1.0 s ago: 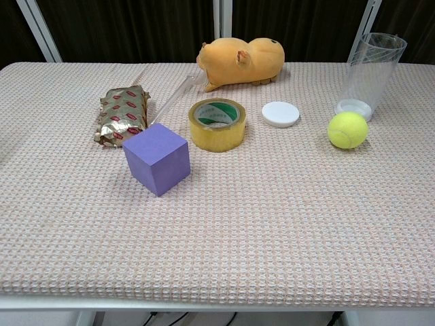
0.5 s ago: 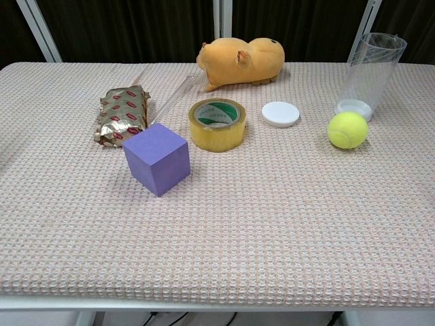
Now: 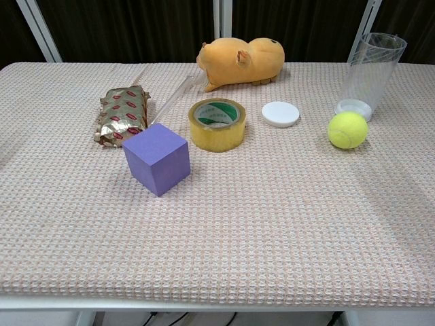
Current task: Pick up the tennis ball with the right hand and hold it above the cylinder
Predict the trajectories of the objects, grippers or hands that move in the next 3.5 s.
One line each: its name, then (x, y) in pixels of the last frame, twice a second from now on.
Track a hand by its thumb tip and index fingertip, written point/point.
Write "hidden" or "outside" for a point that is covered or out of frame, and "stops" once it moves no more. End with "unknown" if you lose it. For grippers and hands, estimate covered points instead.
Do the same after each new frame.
yellow tennis ball: (347, 130) (347, 130) (347, 131) (356, 111) (398, 13) (406, 10) (384, 36) (358, 100)
right robot hand: outside (369, 153)/(343, 98) (356, 149)/(334, 103) (360, 128)/(343, 96) (397, 35)/(389, 0) (404, 28)/(397, 0) (392, 40)/(398, 0) outside

